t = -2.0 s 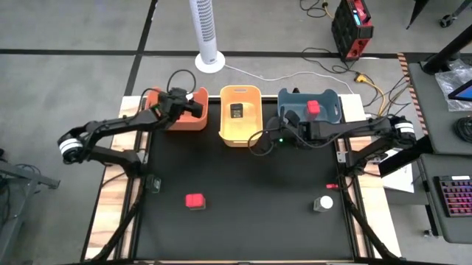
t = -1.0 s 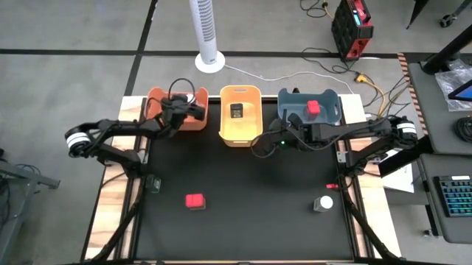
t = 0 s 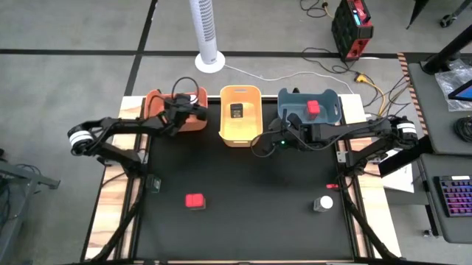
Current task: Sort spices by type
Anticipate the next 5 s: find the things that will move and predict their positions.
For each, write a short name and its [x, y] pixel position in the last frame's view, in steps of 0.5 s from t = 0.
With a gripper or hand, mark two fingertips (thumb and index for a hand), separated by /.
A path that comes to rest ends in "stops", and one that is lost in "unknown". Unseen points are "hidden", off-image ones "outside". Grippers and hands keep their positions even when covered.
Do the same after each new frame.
clear spice bottle with white cap: [194, 103] [192, 105] [191, 104] [194, 105] [211, 135] [221, 149] [224, 151] [228, 155] [233, 164] [235, 166] [230, 159]
robot's left gripper: [189, 97]/[197, 99] [189, 97]/[195, 103] [190, 96]/[194, 103] [189, 90]/[191, 99] [211, 129]/[211, 141] [222, 142]/[222, 154] [225, 142]/[224, 156] [218, 136]/[218, 155] [222, 148]/[221, 167] [240, 155]/[238, 174] [238, 156]/[238, 167]
robot's right gripper: [270, 131]/[270, 131] [270, 131]/[270, 131] [270, 133]/[270, 133] [258, 132]/[258, 132] [236, 150]/[236, 143] [224, 162]/[223, 142] [221, 159]/[220, 149] [229, 164]/[228, 153] [229, 167]/[230, 157] [226, 169]/[225, 159] [226, 170]/[226, 155]

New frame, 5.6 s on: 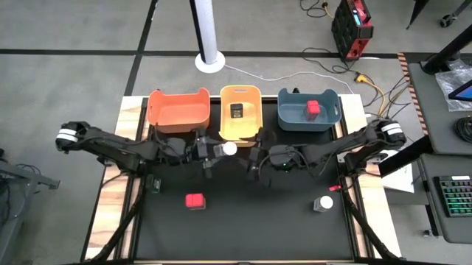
clear spice bottle with white cap: [225, 149] [218, 153] [217, 155] [218, 154] [220, 149] [218, 117] [204, 99] [194, 104] [194, 107] [195, 109] [196, 111]
robot's left gripper: [227, 144]/[229, 154] [220, 147]/[221, 157] [221, 150]/[221, 161] [221, 150]/[222, 161] [220, 145]/[222, 160] [206, 130]/[211, 149] [186, 119]/[191, 138] stops
robot's right gripper: [235, 156]/[239, 139] [233, 154]/[235, 136] [219, 160]/[220, 140] [214, 158]/[215, 144] [214, 154]/[215, 143] [217, 114]/[220, 104] [195, 99]/[196, 90] [189, 105]/[189, 97] [189, 108]/[190, 101] [190, 110]/[191, 102] [192, 111]/[193, 104]

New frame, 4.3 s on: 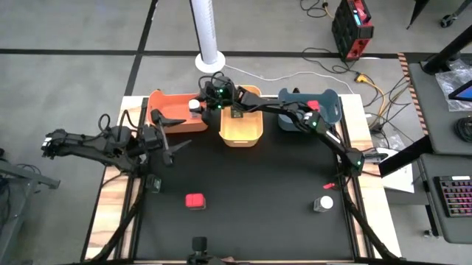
robot's left gripper: [187, 121]/[192, 140] [187, 121]/[193, 140] [188, 122]/[194, 140] [188, 122]/[194, 140] [189, 122]/[194, 141] [189, 122]/[194, 141] [189, 122]/[194, 141] [189, 122]/[194, 141] [188, 118]/[197, 131] [195, 109]/[199, 123] [190, 96]/[190, 109]
robot's right gripper: [190, 109]/[191, 101] [191, 111]/[193, 103] [192, 112]/[194, 104] [192, 113]/[194, 106] [191, 113]/[193, 106] [191, 113]/[193, 106] [191, 113]/[194, 103] [193, 113]/[195, 105] [226, 103]/[227, 98] [250, 110]/[250, 107] [252, 112]/[252, 107]

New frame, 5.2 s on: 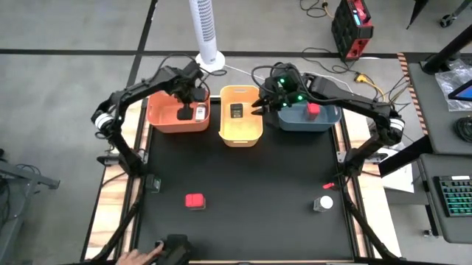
hand on the left: [156, 263]/[162, 244] [158, 263]/[169, 246] [161, 263]/[167, 248] [158, 263]/[163, 250] [152, 264]/[156, 252] [145, 264]/[147, 255] [147, 264]/[150, 250] outside outside outside outside
robot's left gripper: [192, 100]/[191, 112] [195, 112]/[193, 121] [196, 117]/[194, 125] [196, 117]/[194, 122] [195, 112]/[195, 112] [194, 107]/[194, 107] [193, 106]/[193, 108] [200, 103]/[205, 105] [195, 112]/[204, 114] stops
robot's right gripper: [252, 113]/[252, 107] [252, 114]/[252, 107] [251, 114]/[252, 107] [251, 114]/[251, 107] [251, 113]/[251, 106] [251, 112]/[252, 106] [252, 111]/[255, 109] [251, 103]/[255, 101] stops

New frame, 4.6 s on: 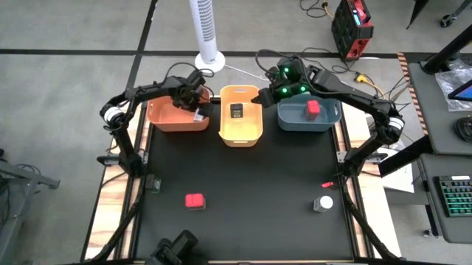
clear spice bottle with white cap: [200, 112] [199, 111] [200, 106] [208, 86] [218, 74] [229, 71] [238, 73] [238, 73] [241, 78] [242, 81] [241, 83]
robot's left gripper: [195, 111]/[203, 114] [195, 113]/[202, 115] [196, 106]/[203, 108] [199, 85]/[204, 89] [209, 66]/[208, 75] [229, 71]/[226, 80] [239, 72]/[235, 81] [234, 71]/[231, 80] [226, 59]/[225, 75] [244, 65]/[241, 79] [244, 74]/[242, 83]
robot's right gripper: [252, 101]/[256, 99] [252, 100]/[256, 98] [252, 100]/[256, 98] [249, 97]/[253, 94] [236, 82]/[238, 73] [234, 88]/[235, 76] [234, 88]/[234, 79] [236, 88]/[237, 80] [243, 95]/[244, 86] stops

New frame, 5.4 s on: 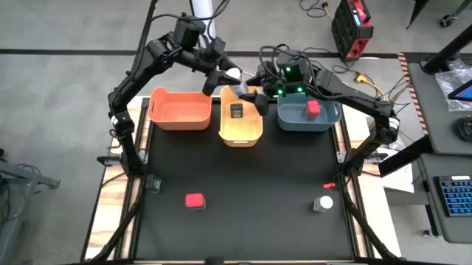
clear spice bottle with white cap: [238, 83] [215, 80] [187, 89] [180, 97] [177, 103] [175, 110] stops
robot's left gripper: [240, 72]/[239, 81] [216, 67]/[219, 74] [181, 78]/[189, 81] [178, 93]/[186, 94] [175, 97]/[182, 97] [170, 102]/[178, 102] [168, 103]/[176, 103] [167, 103]/[176, 103] [166, 98]/[176, 98] [188, 112]/[195, 118] [189, 178]/[192, 190]
robot's right gripper: [240, 97]/[243, 85] [243, 102]/[248, 89] [244, 102]/[248, 91] [243, 100]/[247, 90] [243, 102]/[247, 91] [240, 104]/[244, 95] [240, 104]/[244, 94] [240, 104]/[244, 94] [240, 105]/[244, 94] [252, 119]/[256, 108] [258, 128]/[260, 117]

